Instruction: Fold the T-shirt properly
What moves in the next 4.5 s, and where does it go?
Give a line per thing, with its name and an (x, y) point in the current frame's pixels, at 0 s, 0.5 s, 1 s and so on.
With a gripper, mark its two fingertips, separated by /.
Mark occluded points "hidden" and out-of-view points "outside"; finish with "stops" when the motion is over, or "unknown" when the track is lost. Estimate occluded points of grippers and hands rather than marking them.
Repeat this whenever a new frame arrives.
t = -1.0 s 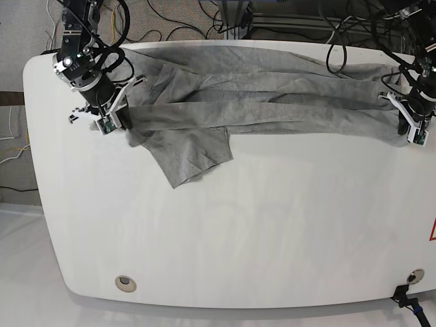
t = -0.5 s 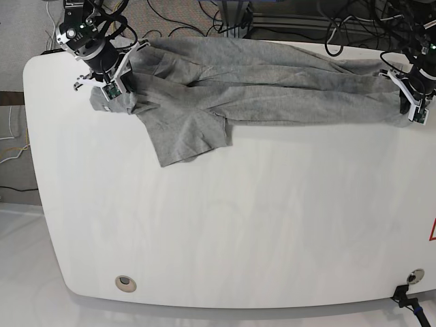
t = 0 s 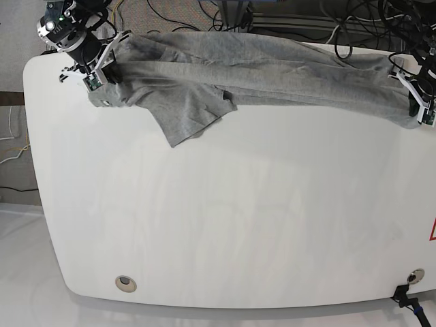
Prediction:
gray T-shirt: (235, 79) (233, 76) (231, 73) (229, 73) (229, 82) (228, 91) (226, 119) (224, 137) stops
robot's left gripper: (413, 117)/(412, 116) (415, 95)/(404, 91) (429, 100)/(403, 91) (399, 117)/(371, 106) (365, 92)/(359, 89) (371, 103)/(365, 100) (367, 135)/(362, 133) (363, 149)/(357, 148) (364, 148)/(358, 147) (356, 144)/(349, 142)
robot's right gripper: (114, 86)/(113, 87) (114, 71)/(113, 72) (118, 71)/(103, 78) (135, 80)/(119, 87) (149, 65)/(149, 65) (148, 83)/(148, 83) (144, 119)/(144, 119) (144, 140)/(144, 140) (142, 143)/(142, 143) (159, 143)/(159, 143)

